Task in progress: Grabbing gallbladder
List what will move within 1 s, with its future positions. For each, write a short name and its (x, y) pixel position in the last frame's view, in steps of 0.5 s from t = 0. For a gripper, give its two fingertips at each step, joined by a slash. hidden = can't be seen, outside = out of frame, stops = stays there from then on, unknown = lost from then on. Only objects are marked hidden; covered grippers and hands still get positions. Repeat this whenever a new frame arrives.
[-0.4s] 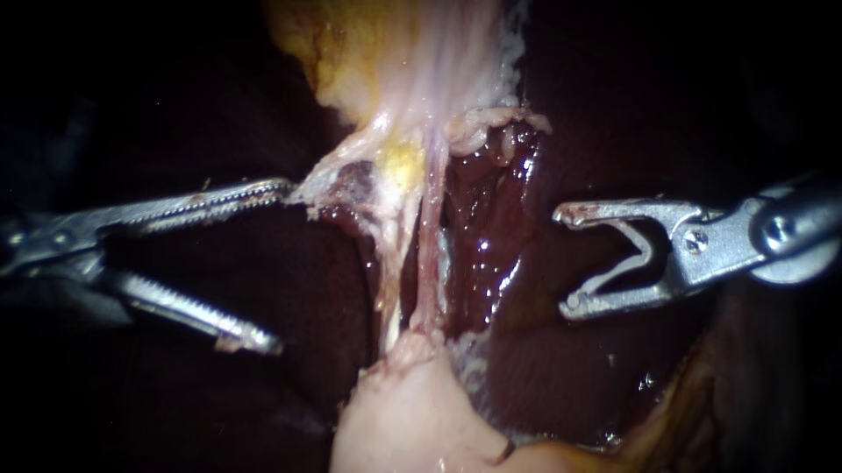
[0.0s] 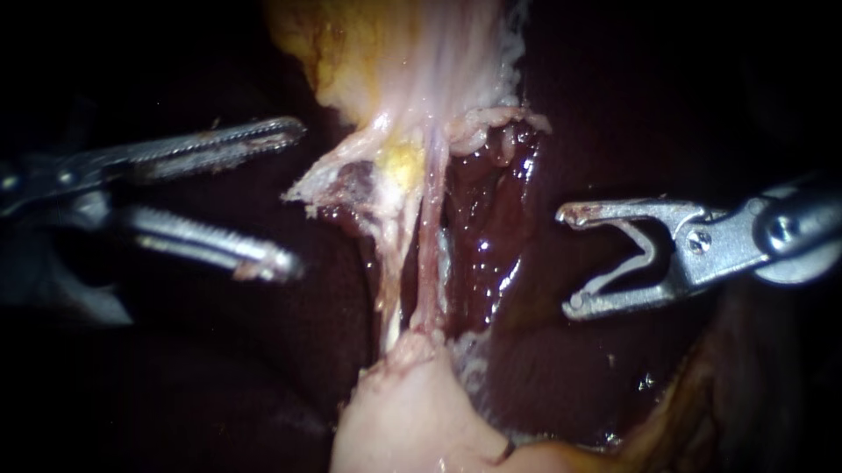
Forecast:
left gripper: (301, 127)/(295, 267) (372, 168)/(367, 191) (320, 109)/(320, 135)

